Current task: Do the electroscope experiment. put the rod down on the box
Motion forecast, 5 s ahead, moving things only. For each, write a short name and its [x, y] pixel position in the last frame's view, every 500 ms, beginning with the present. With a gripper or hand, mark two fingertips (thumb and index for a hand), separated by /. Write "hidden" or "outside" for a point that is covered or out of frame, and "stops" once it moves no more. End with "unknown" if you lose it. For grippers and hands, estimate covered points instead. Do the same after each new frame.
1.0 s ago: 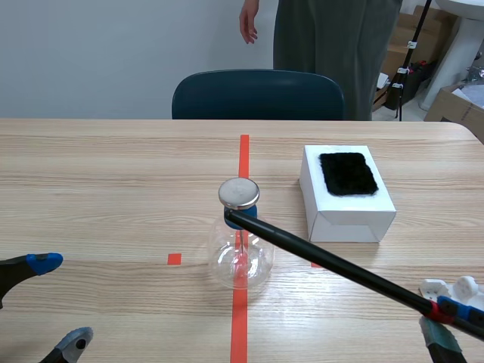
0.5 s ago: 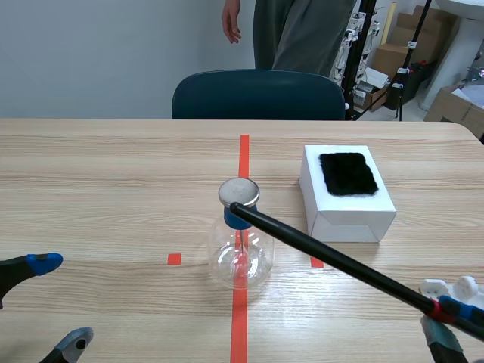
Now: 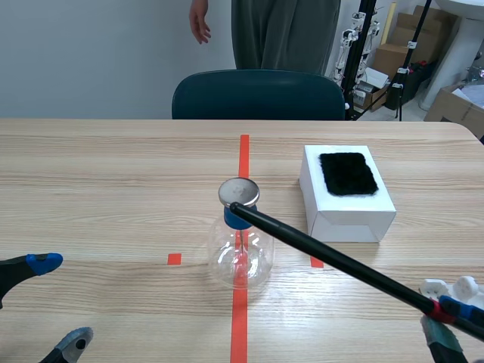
black rod with red band: [363, 271] [352, 271] [357, 211] [423, 164] [474, 92] [481, 124] [473, 158] [464, 190] [455, 225] [446, 250] [443, 251]
hand on the left: [207, 33]/[201, 43] [181, 45]/[176, 54] [124, 57]/[119, 67] [83, 71]/[80, 85] [127, 35]/[128, 58] outside [254, 32]/[250, 43] [261, 32]/[257, 43] [272, 32]/[268, 43] [284, 32]/[279, 41] [383, 32]/[379, 39]
hand on the right: outside outside outside outside [231, 2]/[235, 7] [320, 49]/[329, 53] [334, 58]/[340, 65] [343, 47]/[346, 55] [366, 32]/[367, 39] [405, 21]/[402, 27] [428, 14]/[426, 19]
robot's right gripper: [432, 332]/[441, 321] [421, 328]/[430, 317] [425, 268]/[435, 258] [446, 236]/[458, 229] outside outside [481, 221]/outside [464, 232]/[473, 231] [456, 253]/[464, 252] [447, 265]/[455, 264] [441, 263]/[452, 261]

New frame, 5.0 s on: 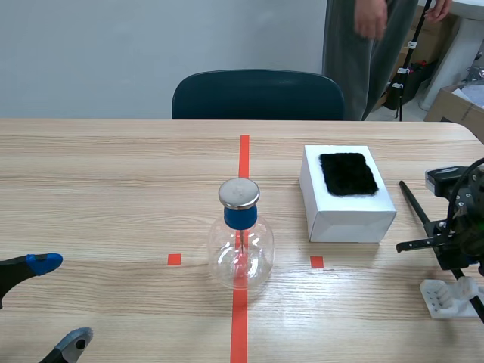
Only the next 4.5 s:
black rod with red band: [443, 251] [438, 250] [436, 242] stops
hand on the left: [383, 32]/[379, 39] [359, 32]/[354, 41] [249, 37]/[247, 45] [167, 39]/[165, 47] [86, 49]/[85, 57] [14, 62]/[15, 71] outside outside outside outside
hand on the right: [428, 14]/[426, 19] [422, 21]/[419, 26] [381, 36]/[386, 42] [250, 45]/[253, 57] [226, 75]/[235, 83] [161, 85]/[170, 90] [116, 86]/[119, 94] [111, 89]/[118, 98] [130, 93]/[135, 102] [139, 96]/[143, 103]
robot's right gripper: [441, 263]/[452, 261] [419, 268]/[473, 263] [410, 270]/[479, 264] stops

